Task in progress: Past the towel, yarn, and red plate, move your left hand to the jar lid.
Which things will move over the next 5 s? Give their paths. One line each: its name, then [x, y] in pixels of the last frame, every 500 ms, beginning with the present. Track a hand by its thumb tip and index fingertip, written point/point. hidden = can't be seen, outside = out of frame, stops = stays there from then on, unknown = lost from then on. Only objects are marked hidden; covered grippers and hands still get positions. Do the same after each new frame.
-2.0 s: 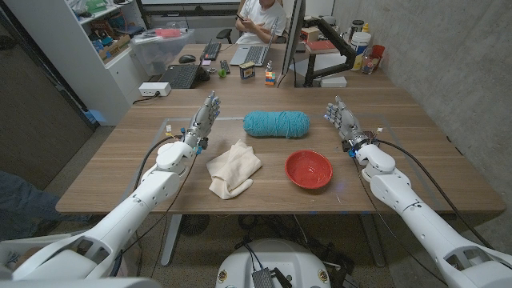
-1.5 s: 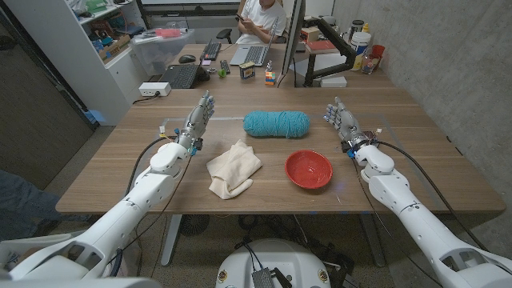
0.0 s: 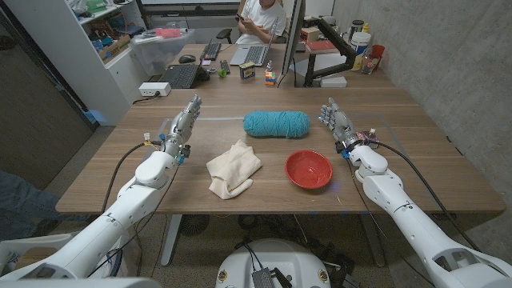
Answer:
left robot hand: [193, 102]/[196, 95] [189, 104]/[193, 96] [184, 106]/[188, 98] [178, 107]/[183, 100] [174, 108]/[179, 101] [171, 109]/[175, 103] [168, 109]/[171, 103] [169, 109]/[170, 105] [172, 109]/[166, 107] [173, 110]/[164, 108] [174, 113]/[162, 109]

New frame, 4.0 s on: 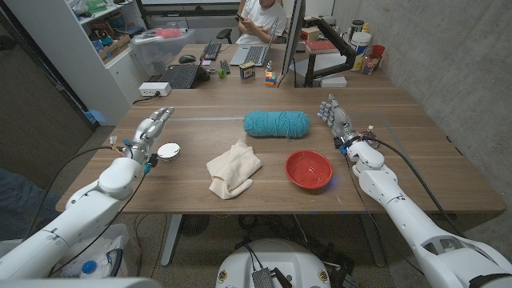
left robot hand: [172, 109]/[166, 107] [173, 110]/[164, 108] [174, 113]/[162, 109] [175, 116]/[161, 110] [176, 119]/[160, 111] [177, 121]/[162, 112] [179, 123]/[163, 113] [179, 124]/[164, 114] [178, 127]/[163, 115] [177, 129]/[162, 116] [176, 130]/[161, 117]

